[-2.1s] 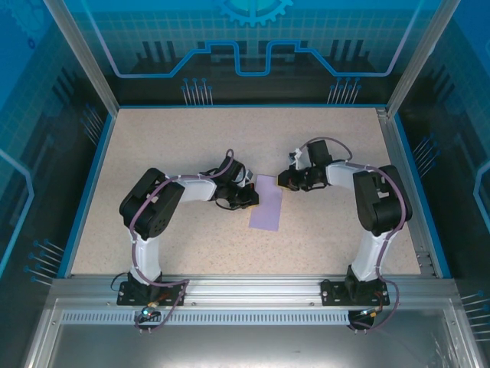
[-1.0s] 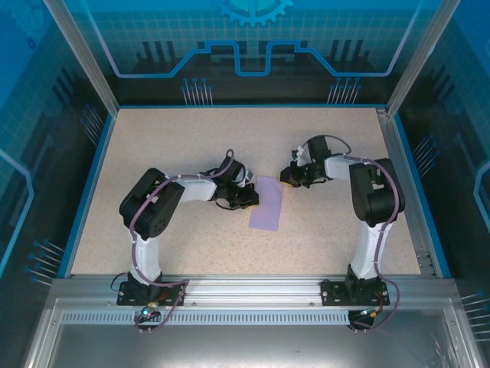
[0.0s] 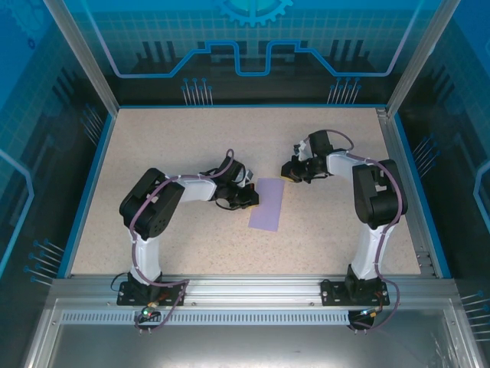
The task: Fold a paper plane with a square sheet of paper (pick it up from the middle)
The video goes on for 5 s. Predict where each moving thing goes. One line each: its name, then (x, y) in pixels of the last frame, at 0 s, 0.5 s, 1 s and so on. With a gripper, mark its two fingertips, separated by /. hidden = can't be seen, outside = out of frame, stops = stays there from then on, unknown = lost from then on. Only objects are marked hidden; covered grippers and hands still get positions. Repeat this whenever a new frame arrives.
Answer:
robot's left gripper: (258, 205)/(258, 205) (258, 205)/(258, 205) (258, 205)/(258, 205) (258, 205)/(258, 205) (257, 205)/(258, 205) (257, 205)/(258, 205) (257, 205)/(258, 205) (253, 198)/(258, 197) (244, 192)/(252, 187) (246, 194)/(255, 189) (249, 194)/(258, 188)
robot's right gripper: (280, 176)/(281, 176) (281, 181)/(282, 181) (282, 175)/(284, 176) (271, 220)/(272, 221) (276, 224)/(277, 225) (279, 179)/(281, 179) (278, 184)/(280, 185) (282, 177)/(288, 179) (276, 205)/(282, 208) stops

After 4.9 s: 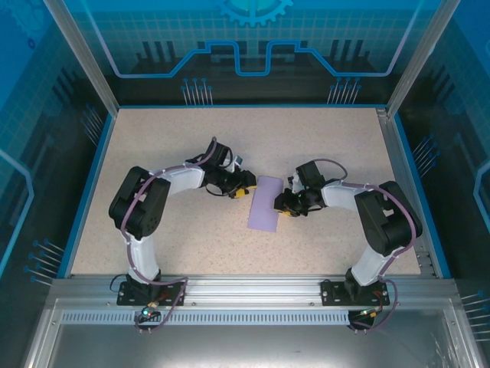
purple sheet of paper: (266, 204) (266, 204) (266, 204) (266, 204) (266, 202) (266, 202) (257, 181) (259, 195) (260, 200) stops
robot's left gripper: (248, 193)/(257, 187) (252, 193)/(262, 188) (254, 195)/(263, 189) (258, 197)/(264, 193) (259, 200)/(263, 196) (261, 198)/(261, 198) (255, 171)/(255, 171) (259, 187)/(260, 187) (258, 194)/(258, 194) stops
robot's right gripper: (275, 208)/(280, 211) (276, 209)/(280, 211) (275, 209)/(280, 211) (275, 208)/(280, 211) (275, 208)/(280, 211) (280, 200)/(287, 204) (290, 194)/(300, 198) (292, 197)/(305, 202) (267, 209)/(282, 207) (238, 222)/(256, 209) (245, 221)/(256, 213)

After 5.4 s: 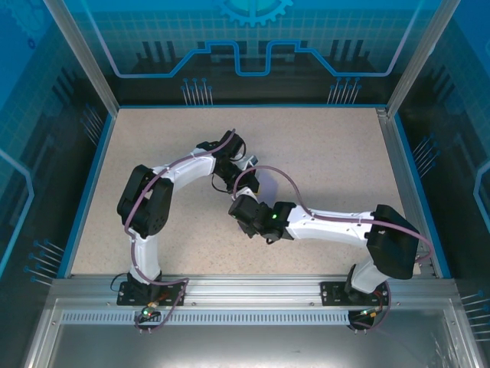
robot's left gripper: (258, 195)/(258, 195) (246, 196)/(255, 193) (240, 210)/(243, 209) (249, 221)/(250, 221) (248, 225)/(248, 225) (245, 223)/(245, 223) stops
robot's right gripper: (250, 217)/(252, 216) (256, 216)/(256, 216) (263, 218)/(263, 218) (262, 218)/(262, 218) (262, 218)/(263, 218) (263, 216)/(263, 216) (265, 212)/(265, 212) (268, 214)/(268, 214) stops

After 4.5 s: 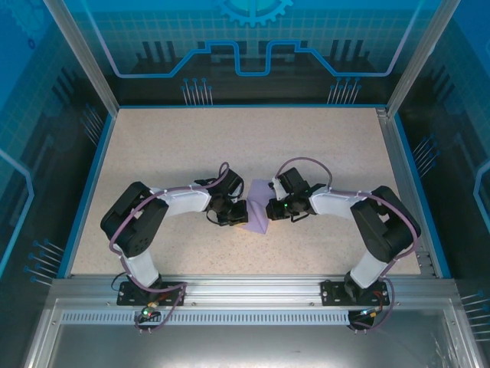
robot's left gripper: (244, 223)/(245, 223) (244, 223)/(245, 223) (244, 223)/(245, 223) (244, 223)/(245, 222) (243, 222)/(247, 221) (256, 199)/(256, 199) (259, 201)/(260, 200) (258, 206)/(258, 205) (256, 210)/(256, 209) stops
robot's right gripper: (268, 214)/(269, 214) (269, 214)/(269, 214) (269, 213)/(269, 213) (269, 213)/(270, 213) (269, 213)/(270, 213) (269, 213)/(269, 213) (268, 213)/(269, 213) (268, 213)/(269, 213) (267, 213)/(270, 212) (266, 204)/(270, 204) (254, 221)/(254, 221)

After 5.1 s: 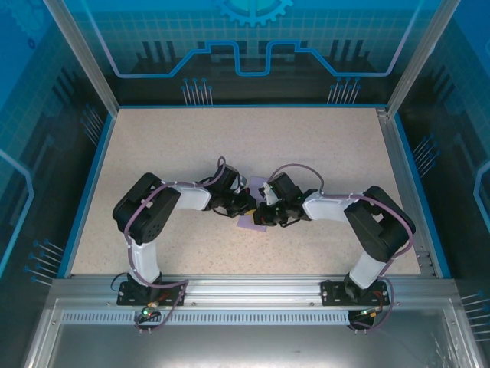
robot's left gripper: (256, 210)/(257, 209) (256, 210)/(257, 209) (256, 210)/(257, 210) (256, 210)/(257, 210) (256, 210)/(257, 210) (256, 210)/(257, 210) (257, 211)/(257, 210) (257, 211)/(257, 211) (257, 211)/(257, 211) (256, 209)/(256, 209) (250, 202)/(250, 201)
robot's right gripper: (254, 222)/(254, 222) (256, 220)/(257, 220) (257, 223)/(258, 223) (261, 227)/(262, 227) (267, 233)/(269, 233) (260, 224)/(261, 224) (261, 229)/(262, 229) (267, 232)/(269, 233) (260, 226)/(262, 226) stops

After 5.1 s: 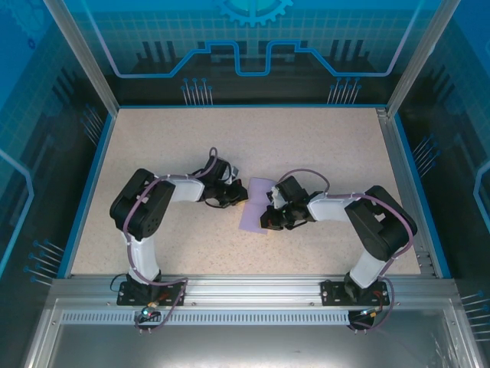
robot's left gripper: (247, 199)/(248, 199) (252, 194)/(253, 194) (255, 213)/(255, 212) (255, 213)/(255, 212) (255, 213)/(255, 213) (255, 213)/(255, 213) (255, 213)/(255, 213) (255, 213)/(255, 212) (250, 207)/(250, 207) (244, 201)/(245, 201) (254, 204)/(255, 204)
robot's right gripper: (262, 226)/(262, 226) (262, 226)/(262, 226) (262, 226)/(263, 226) (257, 217)/(258, 218) (257, 221)/(259, 222) (267, 232)/(269, 233) (263, 222)/(265, 222) stops

